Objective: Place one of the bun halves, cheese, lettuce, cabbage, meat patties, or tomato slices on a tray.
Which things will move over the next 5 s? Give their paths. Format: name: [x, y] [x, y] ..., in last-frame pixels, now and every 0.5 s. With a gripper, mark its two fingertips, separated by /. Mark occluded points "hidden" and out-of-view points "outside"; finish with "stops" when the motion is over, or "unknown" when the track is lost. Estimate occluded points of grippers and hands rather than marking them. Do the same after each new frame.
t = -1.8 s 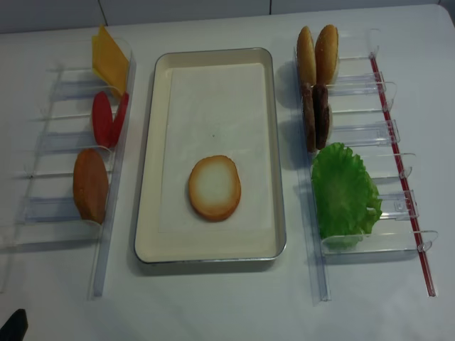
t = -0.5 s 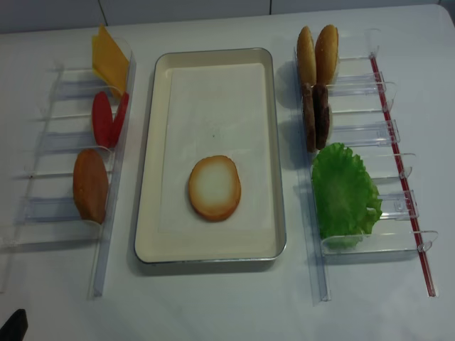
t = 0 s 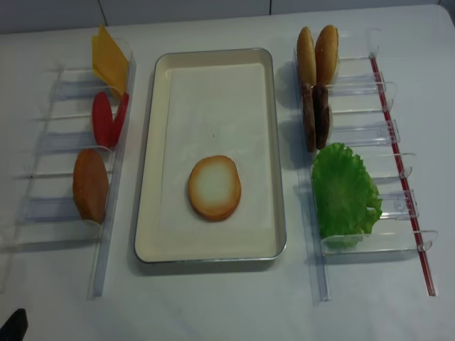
round green lettuce leaf: [341, 194] [341, 194] [341, 194] [341, 194] [340, 193] [327, 188] [280, 176] [234, 165] [197, 163] [202, 176] [207, 181]
right gripper: outside [408, 254]/[429, 259] [378, 226]/[399, 230] [353, 203]/[375, 206] [353, 198]/[368, 199] [344, 190]/[349, 191] [294, 178]/[299, 178] [244, 166]/[249, 166] [201, 163]/[206, 162] [216, 172]/[221, 171] [227, 175]/[232, 174]

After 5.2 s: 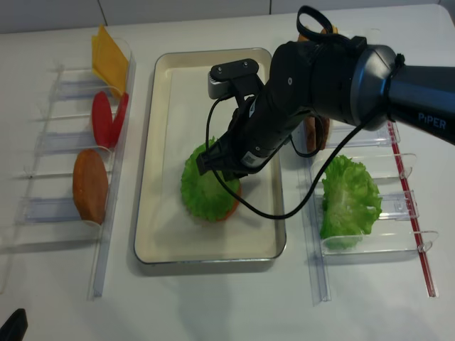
right gripper: [230, 175]/[235, 173] [227, 179]/[251, 169] [233, 177]/[262, 164] [234, 165]/[261, 151] [227, 148]/[257, 136] outside outside outside outside outside outside

